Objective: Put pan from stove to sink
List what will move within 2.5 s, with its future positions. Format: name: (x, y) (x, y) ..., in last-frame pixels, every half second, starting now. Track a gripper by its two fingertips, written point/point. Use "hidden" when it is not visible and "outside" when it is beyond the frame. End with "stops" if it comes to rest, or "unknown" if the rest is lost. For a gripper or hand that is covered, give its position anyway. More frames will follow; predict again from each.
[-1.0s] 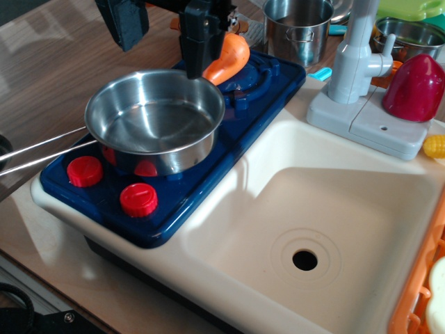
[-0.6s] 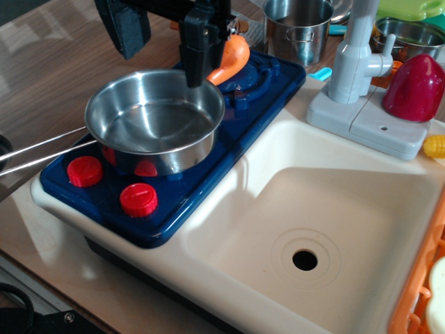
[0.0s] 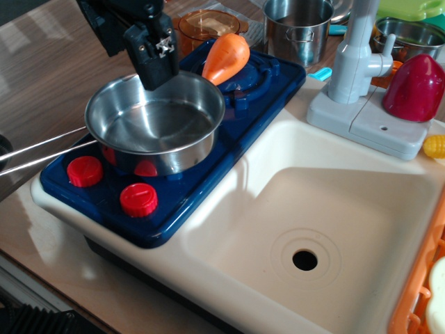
steel pan with wire handle: (153, 123) (153, 123) (153, 123) (185, 133) (255, 136) (297, 173)
black robot gripper: (113, 55)/(150, 89) (106, 72)/(137, 100) (121, 97)/(130, 105) (142, 102)/(150, 109) (202, 103)/(211, 107) (252, 119)/(274, 129)

